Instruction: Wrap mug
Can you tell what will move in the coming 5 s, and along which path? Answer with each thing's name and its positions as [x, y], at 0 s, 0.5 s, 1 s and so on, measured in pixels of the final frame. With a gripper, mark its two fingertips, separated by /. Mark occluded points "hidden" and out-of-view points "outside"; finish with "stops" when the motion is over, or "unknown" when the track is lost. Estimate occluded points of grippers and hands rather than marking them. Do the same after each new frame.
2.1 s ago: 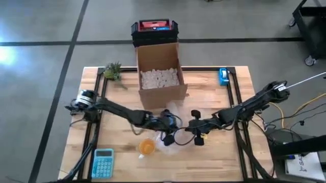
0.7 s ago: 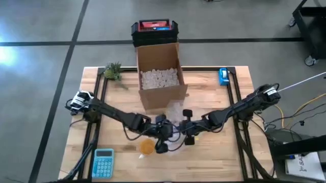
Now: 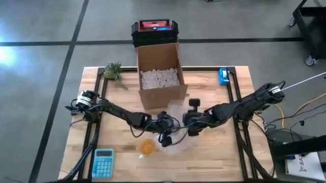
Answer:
left gripper: [172, 132]/[172, 128] [171, 132]/[171, 127] [169, 132]/[169, 127] [164, 133]/[165, 127] [166, 132]/[167, 127] [169, 131]/[170, 127] [171, 131]/[171, 126] [171, 130]/[171, 126] [171, 130]/[171, 126] [170, 130]/[170, 125] [169, 130]/[169, 123]
right gripper: [184, 126]/[184, 122] [179, 130]/[179, 127] [175, 134]/[175, 131] [175, 134]/[175, 130] [176, 133]/[176, 130] [176, 132]/[176, 129] [177, 132]/[177, 128] [178, 131]/[177, 128] [178, 131]/[178, 127] [178, 131]/[177, 127] [175, 132]/[175, 128]

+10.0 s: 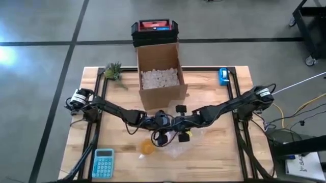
right gripper: [172, 129]/[172, 125] [169, 132]/[168, 128] [172, 131]/[172, 127] [176, 130]/[175, 126] [171, 133]/[171, 129] [172, 132]/[171, 128] [170, 134]/[169, 130] [168, 135]/[167, 131] [170, 134]/[169, 131] [171, 132]/[170, 129] [173, 131]/[172, 127]

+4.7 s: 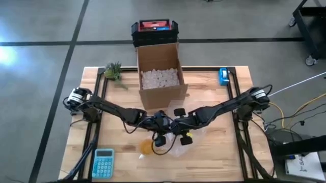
pink mug: [171, 132] [172, 131] [173, 131] [173, 131] [173, 131] [173, 131] [182, 124] [183, 89] [169, 56] [166, 66] [162, 75]
bubble wrap sheet: [172, 132] [173, 132] [174, 131] [174, 131] [174, 131] [174, 131] [183, 124] [183, 89] [169, 56] [166, 66] [162, 75]
left gripper: [166, 131]/[166, 127] [163, 130]/[164, 126] [160, 130]/[161, 126] [160, 130]/[160, 126] [160, 130]/[160, 126] [160, 130]/[160, 126] [159, 129]/[159, 125] [157, 129]/[158, 125] [156, 129]/[156, 124] [155, 128]/[155, 124] [153, 127]/[154, 123]
right gripper: [171, 131]/[170, 128] [174, 131]/[172, 126] [176, 130]/[175, 125] [180, 135]/[177, 125] [175, 139]/[171, 128] [174, 137]/[171, 129] [184, 131]/[180, 120] [189, 97]/[190, 83] [172, 64]/[176, 49] [173, 66]/[176, 54] [173, 68]/[177, 59]

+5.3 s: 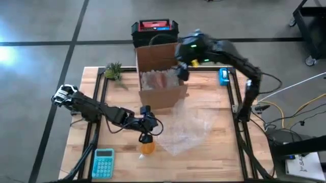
left gripper: [153, 127]/[153, 123] [153, 118]/[152, 114] [152, 110]/[150, 105] [155, 117]/[154, 113] [155, 118]/[154, 114] [157, 119]/[156, 116] [159, 120]/[159, 118] stops
right gripper: [173, 70]/[177, 62] [181, 97]/[182, 90] [190, 125]/[187, 118] [186, 121]/[185, 114] [185, 111]/[187, 107] [184, 111]/[185, 107] [182, 110]/[183, 108] [182, 110]/[182, 107] stops

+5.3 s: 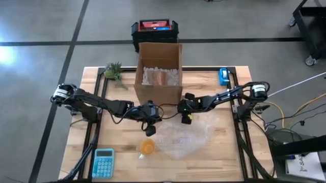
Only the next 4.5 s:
bubble wrap sheet: [184, 130] [184, 130] [184, 130] [185, 130] [185, 130] [185, 130] [185, 130] [185, 130] [188, 128] [191, 127]
left gripper: [160, 120]/[159, 118] [160, 120]/[159, 118] [160, 120]/[159, 118] [160, 120]/[159, 118] [160, 121]/[160, 119] [163, 124]/[162, 120] [166, 130]/[166, 123] [173, 131]/[173, 124] [174, 131]/[174, 128] [172, 132]/[173, 130]
right gripper: [179, 110]/[179, 108] [179, 110]/[180, 107] [179, 109]/[180, 107] [180, 107]/[180, 104] [183, 110]/[183, 106] [186, 121]/[186, 116] [186, 121]/[186, 118] [186, 124]/[186, 121] [196, 118]/[196, 116] [204, 112]/[204, 110]

